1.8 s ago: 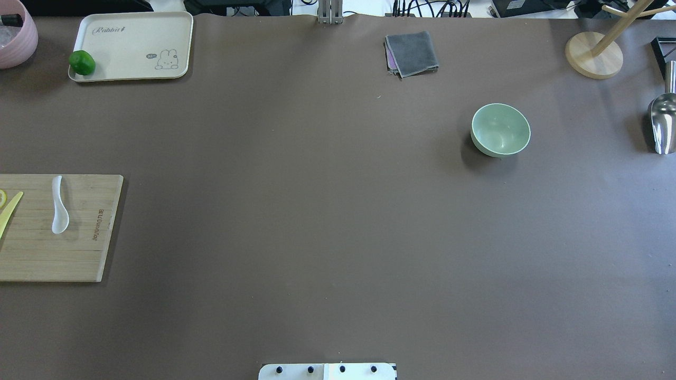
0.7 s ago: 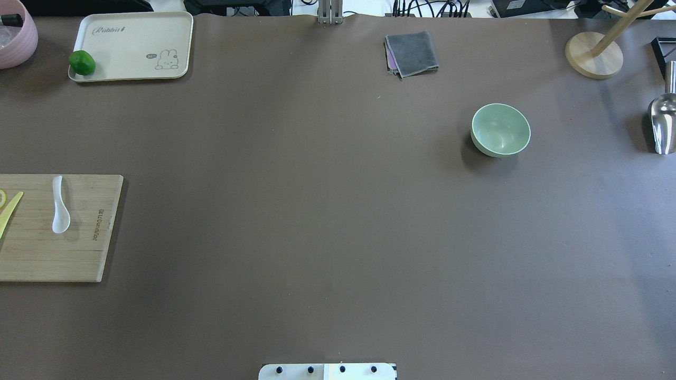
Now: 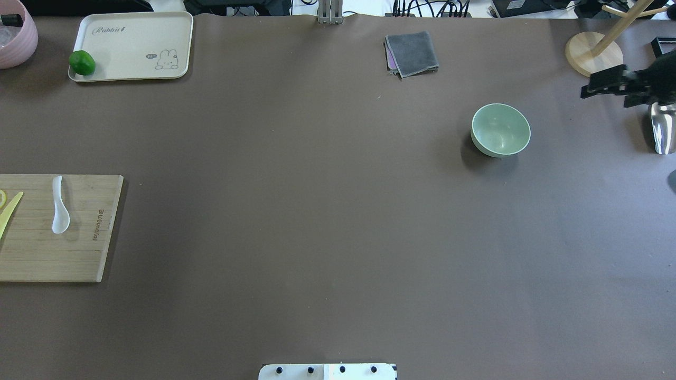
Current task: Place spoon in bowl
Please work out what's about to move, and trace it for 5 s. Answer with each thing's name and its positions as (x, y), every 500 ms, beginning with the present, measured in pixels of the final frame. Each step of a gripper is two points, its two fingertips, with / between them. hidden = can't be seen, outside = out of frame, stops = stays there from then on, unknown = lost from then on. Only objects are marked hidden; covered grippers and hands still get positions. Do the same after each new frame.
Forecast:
light green bowl: (501, 130) (501, 130) (495, 131) (489, 132) (406, 139) (325, 181) (313, 197) stops
robot's left gripper: outside outside outside outside outside outside outside outside outside/(18, 181) (26, 196)/(62, 186) (45, 192)/(75, 184)
robot's right gripper: (580, 93)/(621, 101) (520, 111)/(555, 118) (512, 128)/(535, 134) (512, 138)/(513, 138) (436, 146)/(438, 146) (349, 196)/(351, 197) (331, 197)/(344, 203) (357, 129)/(400, 144) (488, 79)/(535, 89) (607, 74)/(654, 78) (626, 81)/(673, 83)

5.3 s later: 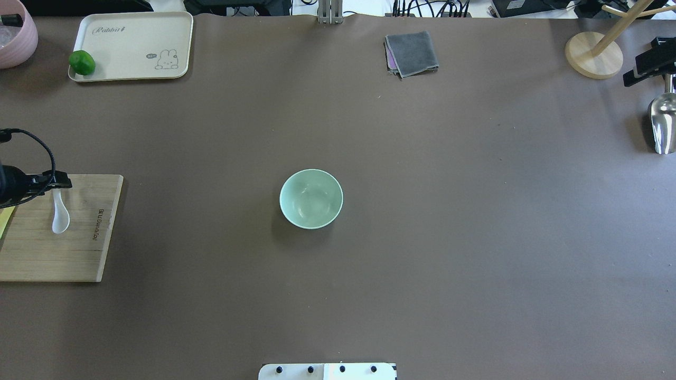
white soup spoon: (60, 207) (64, 204) (74, 200) (170, 182) (266, 163) (298, 180) (309, 192) stops
robot's left gripper: (50, 193)/(75, 187) (58, 194)/(74, 190) (76, 185)/(82, 183) (170, 149)/(176, 145) (264, 148)/(270, 143) (288, 158)/(296, 152) (282, 170)/(312, 148) (205, 158)/(247, 145) (27, 119)/(79, 125) outside outside
robot's right gripper: (627, 81)/(673, 83) (627, 82)/(674, 84) (628, 82)/(675, 85) (647, 101)/outside outside outside outside outside outside outside outside

